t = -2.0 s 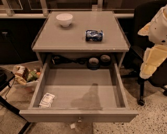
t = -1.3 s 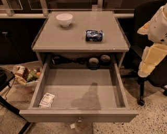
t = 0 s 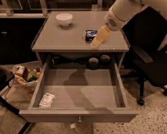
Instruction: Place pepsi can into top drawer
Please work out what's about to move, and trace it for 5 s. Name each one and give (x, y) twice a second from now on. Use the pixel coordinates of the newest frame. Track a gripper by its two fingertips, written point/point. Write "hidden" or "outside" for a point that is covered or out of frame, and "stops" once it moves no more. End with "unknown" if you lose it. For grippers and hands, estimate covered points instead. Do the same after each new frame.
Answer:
blue pepsi can: (94, 36) (94, 36) (94, 36) (94, 36) (94, 36) (94, 36) (94, 36) (94, 36) (92, 36) (91, 36) (90, 36)
robot gripper with yellow fingers: (93, 46)/(108, 22) (92, 46)/(108, 22) (92, 42)/(109, 23) (91, 38)/(111, 26) (89, 35)/(112, 29) (87, 33)/(112, 32) (85, 31)/(110, 33) (81, 30)/(106, 33) (79, 31)/(103, 35) (80, 34)/(102, 37) (80, 35)/(101, 38)

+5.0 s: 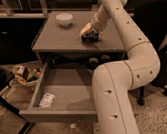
blue pepsi can: (90, 36) (90, 33) (92, 29) (94, 16) (97, 3) (99, 16) (97, 47) (89, 74) (86, 95) (88, 97) (91, 98)
robot gripper with yellow fingers: (80, 35)/(101, 38) (82, 31)/(101, 35) (83, 28)/(102, 31) (88, 15)/(106, 19) (93, 2)/(110, 7) (97, 16)/(111, 20) (95, 50)/(107, 51) (88, 77)/(98, 76) (85, 97)/(94, 97) (87, 101)/(96, 98) (89, 102)/(98, 98)

